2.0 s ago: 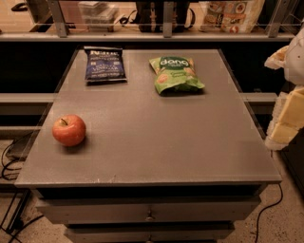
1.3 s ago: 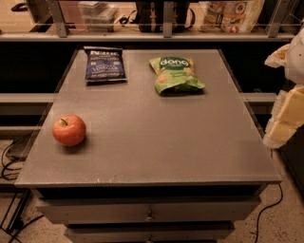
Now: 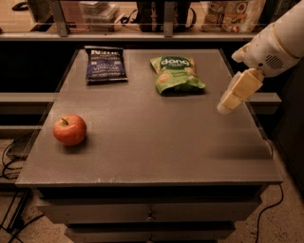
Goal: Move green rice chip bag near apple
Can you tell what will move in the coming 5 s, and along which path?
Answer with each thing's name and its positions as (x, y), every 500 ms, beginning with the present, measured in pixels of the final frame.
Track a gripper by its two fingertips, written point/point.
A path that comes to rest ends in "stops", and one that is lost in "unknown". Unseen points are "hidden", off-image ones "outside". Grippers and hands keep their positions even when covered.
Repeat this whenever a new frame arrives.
robot gripper: (221, 111)/(233, 57) (220, 110)/(235, 58) (208, 105)/(228, 59) (196, 98)/(219, 58) (186, 93)/(209, 57) (177, 92)/(198, 60) (170, 92)/(190, 65) (171, 88)/(186, 68) (173, 85)/(185, 69) (175, 83)/(185, 70) (176, 82)/(185, 70)

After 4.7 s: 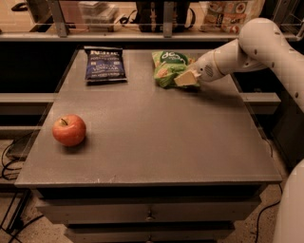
green rice chip bag: (175, 70) (176, 70) (176, 69) (175, 70) (171, 73) (163, 75) (163, 78) (162, 77) (163, 77) (159, 73) (148, 61)
robot gripper: (176, 82)/(185, 70) (176, 82)/(185, 70) (177, 82)/(185, 70) (176, 82)/(185, 70) (173, 84)/(183, 70) (165, 89)/(176, 70) (161, 94)/(174, 71) (164, 91)/(173, 74) (166, 89)/(173, 75) (163, 85)/(170, 70) (154, 75)/(162, 55)

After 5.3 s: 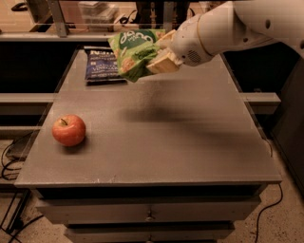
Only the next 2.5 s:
green rice chip bag: (140, 54) (128, 73) (116, 93) (112, 96) (107, 104) (104, 109)
robot gripper: (148, 68)/(156, 46) (141, 83)/(144, 61) (133, 98)/(133, 76) (130, 101)/(129, 79) (126, 108)/(125, 87) (124, 113)/(123, 93)

